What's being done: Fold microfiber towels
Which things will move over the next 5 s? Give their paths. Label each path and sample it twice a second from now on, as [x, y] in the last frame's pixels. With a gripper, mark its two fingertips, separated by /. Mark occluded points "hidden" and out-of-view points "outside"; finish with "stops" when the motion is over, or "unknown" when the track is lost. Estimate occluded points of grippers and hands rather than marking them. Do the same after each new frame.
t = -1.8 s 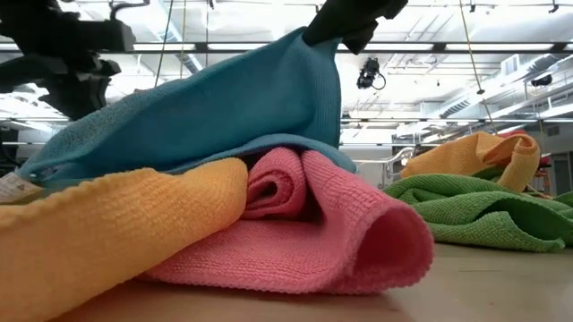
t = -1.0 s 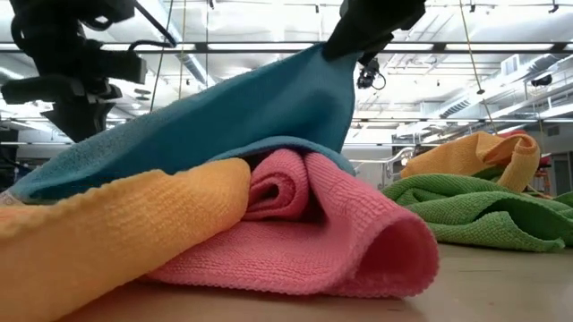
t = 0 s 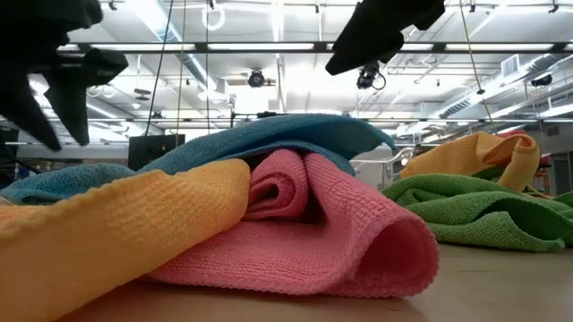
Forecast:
blue microfiber towel: [218, 154] [216, 155] [215, 156] [211, 157] [185, 159] [168, 158] [164, 160] [162, 164] stops
robot's left gripper: [83, 149]/[53, 155] [68, 167]/[25, 185] [71, 175]/[37, 194] [52, 182]/[37, 190] [37, 151]/[35, 151] [12, 134]/[9, 134] outside [20, 151]/[6, 152] [44, 160]/outside [76, 133]/[23, 139] [52, 144]/outside
robot's right gripper: [336, 55]/[329, 72] [334, 58]/[328, 73] [332, 56]/[327, 72] [332, 55]/[327, 72] [331, 55]/[327, 72] [331, 55]/[327, 72] [331, 55]/[327, 72] [332, 55]/[327, 72] [336, 98]/[332, 102] [332, 154]/[330, 144] [328, 162]/[325, 152]

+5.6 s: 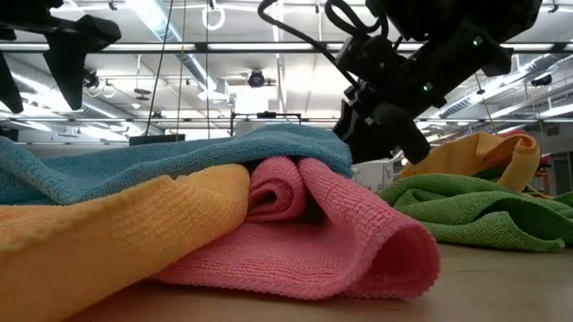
robot's left gripper: [75, 109]/[17, 111] [69, 109]/[22, 110] [52, 103]/[4, 104] [60, 101]/[17, 103] [103, 97]/[72, 103] [94, 91]/[46, 94] [53, 110]/outside [54, 138]/[8, 159] [33, 154]/[30, 155] [41, 165]/[38, 166] [66, 157]/[23, 171]
robot's right gripper: [319, 167]/[316, 157] [313, 160]/[312, 159] [316, 147]/[316, 147] [331, 162]/[332, 162] [344, 147]/[345, 148] [296, 104]/[297, 112] [285, 112]/[287, 117] [283, 119]/[286, 124] stops

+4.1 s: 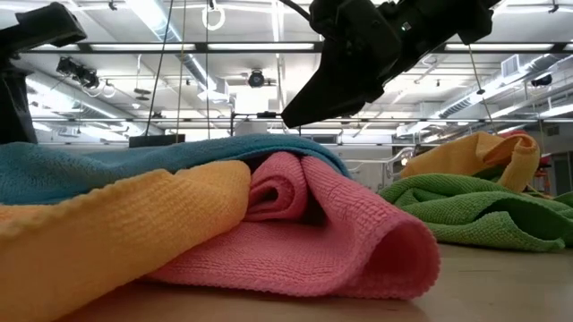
blue microfiber towel: [157, 167] [157, 168] [157, 169] [157, 169] [154, 168] [152, 166] [157, 166] [157, 167] [157, 168] [161, 169] [171, 168]
robot's left gripper: [34, 153]/[31, 154] [40, 166]/[39, 166] [63, 146]/[6, 164] [31, 141]/outside [16, 165]/outside outside [2, 175]/outside [36, 139]/outside [46, 110]/outside [59, 112]/[9, 125] [94, 112]/[55, 124]
robot's right gripper: [283, 119]/[286, 124] [283, 119]/[286, 124] [287, 124]/[289, 128] [287, 125]/[290, 129] [285, 123]/[289, 127] [284, 122]/[288, 126] [294, 128]/[296, 131] [309, 160]/[314, 160] [334, 174]/[334, 170] [320, 175]/[320, 172] [321, 170]/[321, 170]

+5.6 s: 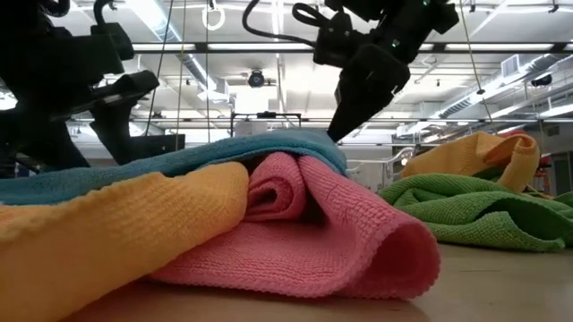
blue microfiber towel: [184, 167] [172, 169] [170, 169] [170, 169] [170, 169] [170, 170] [170, 170] [167, 168] [166, 163] [171, 156] [175, 146]
robot's left gripper: [130, 176]/[100, 193] [102, 167]/[66, 183] [111, 120]/[73, 130] [129, 128]/[83, 143] [163, 130]/[118, 156] [198, 157]/[172, 193] [202, 165]/[183, 204] [197, 152]/[191, 165] [191, 151]/[190, 152] [197, 135]/[196, 136] [192, 103]/[191, 104]
robot's right gripper: [326, 146]/[326, 146] [350, 135]/[342, 140] [344, 122]/[338, 127] [333, 109]/[331, 117] [327, 95]/[328, 100] [318, 84]/[321, 91] [317, 76]/[319, 85] [319, 66]/[320, 78] [292, 68]/[295, 80] [240, 102]/[248, 98] [225, 123]/[243, 105]

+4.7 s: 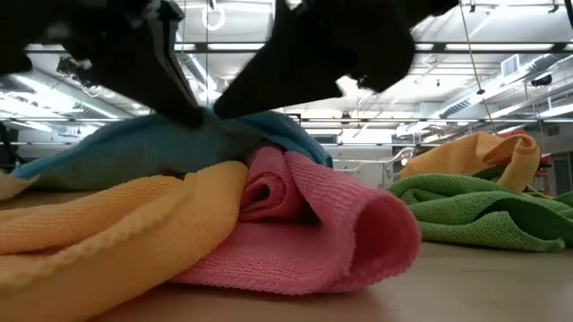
blue microfiber towel: [175, 152] [175, 141] [170, 136] [179, 134] [190, 130] [202, 126] [195, 124] [192, 71] [210, 71] [219, 87] [216, 64]
robot's left gripper: [195, 116]/[195, 117] [192, 103]/[191, 103] [192, 91]/[192, 92] [179, 109]/[174, 112] [144, 130]/[124, 145] [98, 166]/[80, 189] [74, 175]/[69, 179] [31, 30]/[28, 29] outside [33, 53]/[28, 50] [42, 2]/outside
robot's right gripper: [219, 115]/[232, 104] [235, 120]/[252, 100] [261, 133]/[267, 118] [268, 119]/[268, 119] [283, 102]/[283, 102] [290, 105]/[290, 105] [297, 91]/[298, 92] outside outside [342, 27]/[342, 29] [343, 3]/[343, 6]

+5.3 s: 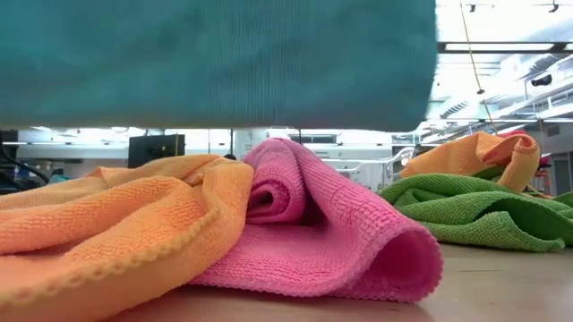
blue microfiber towel: [215, 49] [219, 76] [215, 116] [168, 144] [172, 160] [184, 167] [181, 169] [175, 173] stops
robot's left gripper: outside outside [67, 99]/[66, 99] [85, 121]/[83, 121] [99, 126]/[93, 124] [137, 119]/[118, 109] [139, 170]/[118, 171] [128, 178]/[108, 180] [127, 155]/[107, 154] [114, 152]/[91, 151] [115, 152]/[93, 151]
robot's right gripper: outside outside [318, 65]/[317, 67] [323, 92]/[322, 106] [296, 83]/[290, 92] [287, 102]/[287, 101] [261, 131]/[263, 125] [290, 149]/[292, 133] [291, 114]/[292, 111] [314, 160]/[317, 155] [314, 173]/[316, 167]

